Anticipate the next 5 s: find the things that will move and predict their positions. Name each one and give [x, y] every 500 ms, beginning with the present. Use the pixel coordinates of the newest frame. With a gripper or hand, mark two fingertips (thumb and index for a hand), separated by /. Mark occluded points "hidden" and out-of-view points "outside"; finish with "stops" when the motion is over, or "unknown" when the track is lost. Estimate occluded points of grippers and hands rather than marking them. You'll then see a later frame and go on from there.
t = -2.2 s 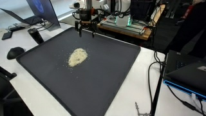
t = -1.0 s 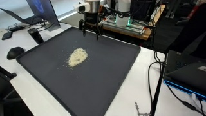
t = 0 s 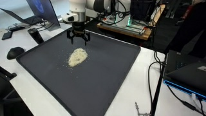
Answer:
gripper: [73, 44]/[85, 46] [73, 50]/[85, 50] [73, 53]/[84, 53] [74, 55]/[84, 54] [77, 56]/[81, 55] [79, 56]/[80, 55] [79, 56]/[80, 55] [79, 56]/[80, 55] [77, 56]/[81, 55] [72, 54]/[83, 53] [72, 51]/[84, 49]

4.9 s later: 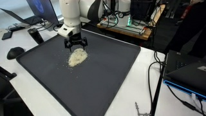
human hand: outside outside outside outside outside outside outside [205, 18]/[198, 26] [199, 12]/[191, 22] outside outside
gripper: [71, 51]/[83, 50] [75, 49]/[87, 48] [77, 48]/[89, 47] [77, 50]/[90, 52] [78, 49]/[91, 53] [75, 50]/[88, 55] [70, 52]/[83, 57] [62, 53]/[76, 56] [58, 53]/[72, 53] [57, 53]/[69, 51] [53, 53]/[65, 51]

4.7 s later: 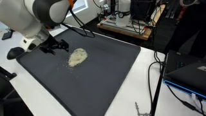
gripper: [56, 53]/[68, 51] [53, 53]/[64, 50] [55, 52]/[65, 49] [59, 51]/[68, 47] [65, 47]/[75, 43] [70, 44]/[79, 41] [75, 41]/[82, 38] [78, 39]/[85, 38] [79, 37]/[87, 39] [81, 37]/[90, 40] [82, 37]/[92, 41]

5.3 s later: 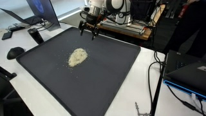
gripper: [82, 36]/[92, 40] [83, 36]/[93, 41] [81, 36]/[91, 41] [80, 37]/[91, 42] [77, 36]/[89, 39] [77, 35]/[91, 39] [73, 33]/[86, 37] [74, 39]/[88, 41] [74, 47]/[88, 47] [69, 53]/[82, 52] [67, 58]/[80, 57]

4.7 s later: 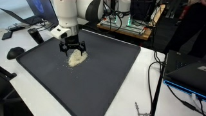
gripper: [68, 56]/[81, 55] [67, 60]/[80, 59] [66, 63]/[79, 62] [69, 64]/[77, 63] [73, 63]/[74, 63] [73, 63]/[74, 63] [73, 63]/[74, 63] [70, 63]/[74, 62] [63, 58]/[74, 58] [62, 56]/[75, 58] [66, 56]/[78, 60]

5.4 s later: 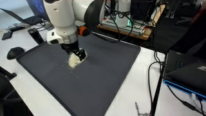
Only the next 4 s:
human hand: outside [194, 11]/[186, 18] [184, 7]/[178, 13] [180, 2]/[174, 7] outside outside outside outside outside
gripper: [70, 54]/[81, 60] [64, 53]/[75, 58] [58, 53]/[68, 55] [55, 52]/[65, 52] [56, 52]/[66, 51] [62, 48]/[71, 46] [67, 43]/[76, 39] [72, 39]/[79, 36] [76, 37]/[83, 36]

